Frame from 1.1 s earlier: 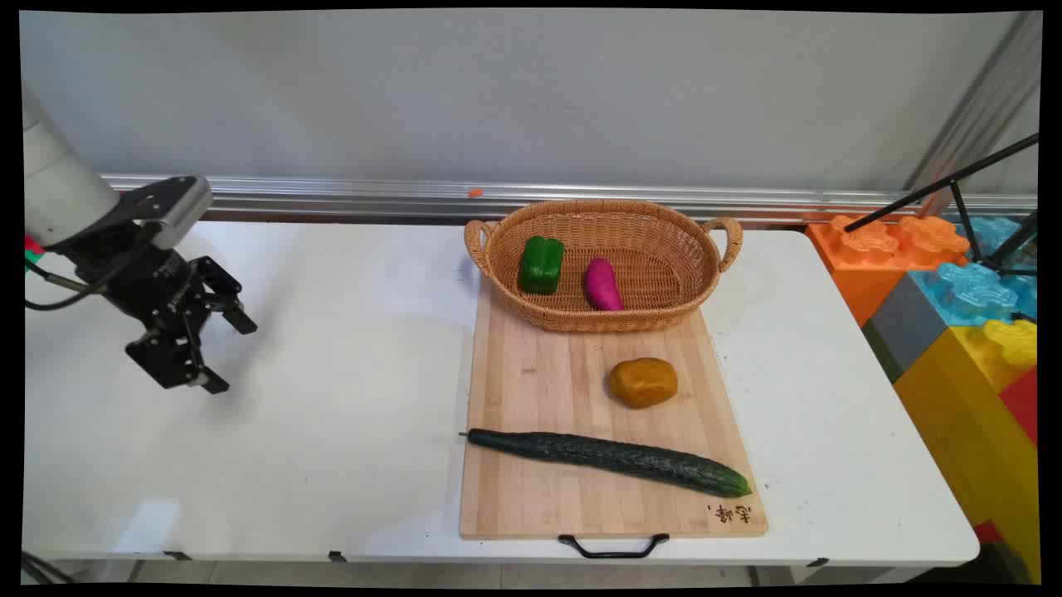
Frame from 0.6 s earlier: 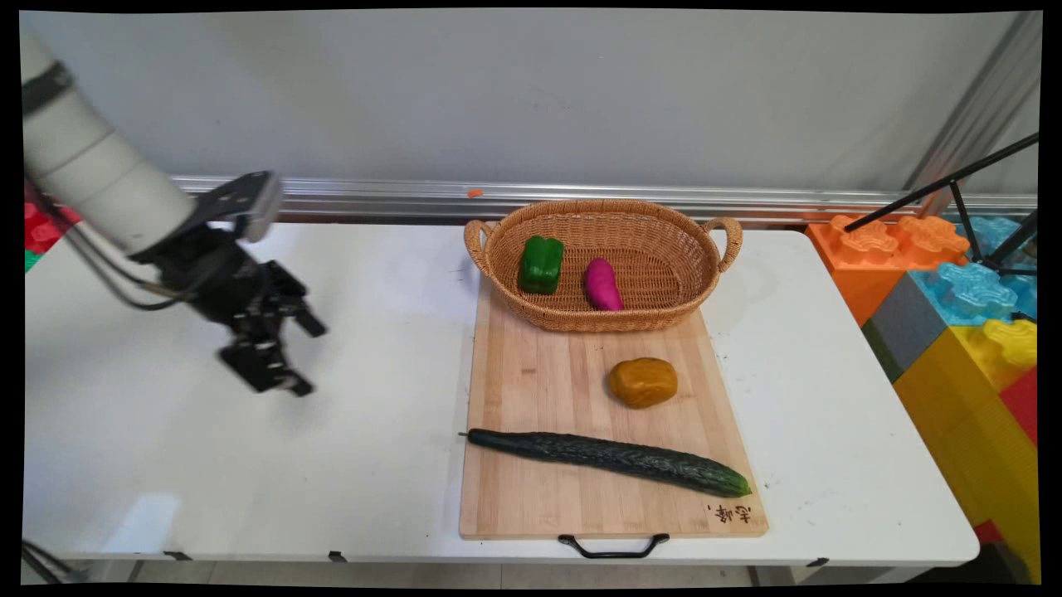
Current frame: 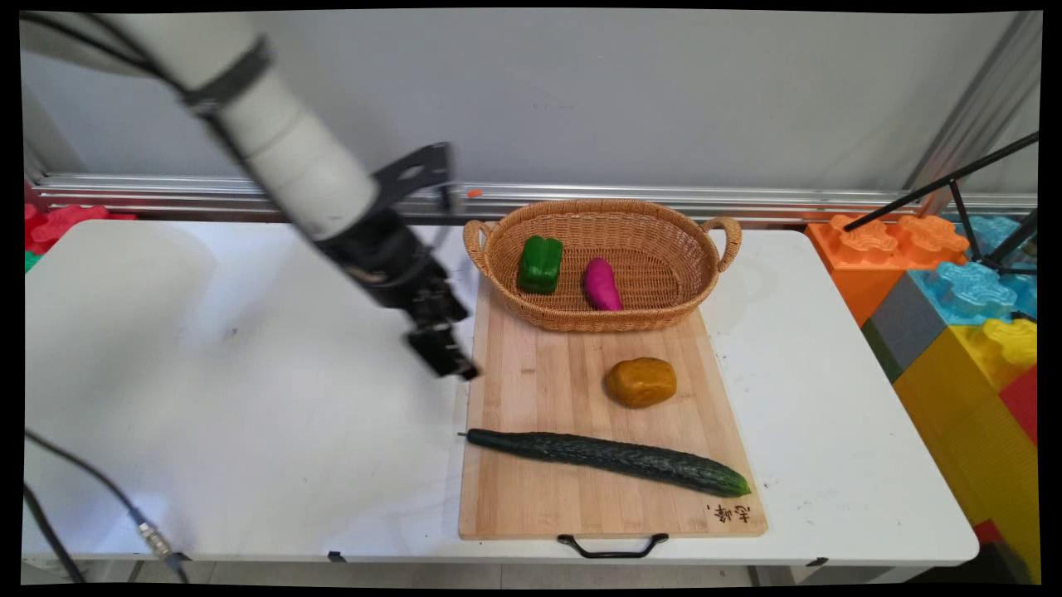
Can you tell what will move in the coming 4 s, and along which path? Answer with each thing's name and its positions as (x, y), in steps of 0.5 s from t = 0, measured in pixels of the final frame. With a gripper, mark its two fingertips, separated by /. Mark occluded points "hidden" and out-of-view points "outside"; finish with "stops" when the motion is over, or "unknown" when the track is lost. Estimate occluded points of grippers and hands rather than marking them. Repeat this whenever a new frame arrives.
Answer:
yellow-brown potato: (642, 381) (642, 381) (642, 381) (645, 379) (653, 371) (658, 355) (654, 309) (650, 262) (647, 227)
robot gripper: (473, 375)/(463, 317) (596, 368)/(582, 326) (648, 387)/(636, 343) (661, 399)/(648, 354) (669, 391)/(656, 351) (675, 375)/(661, 339) (671, 324)/(659, 293) (668, 274)/(656, 247) (665, 237)/(654, 214)

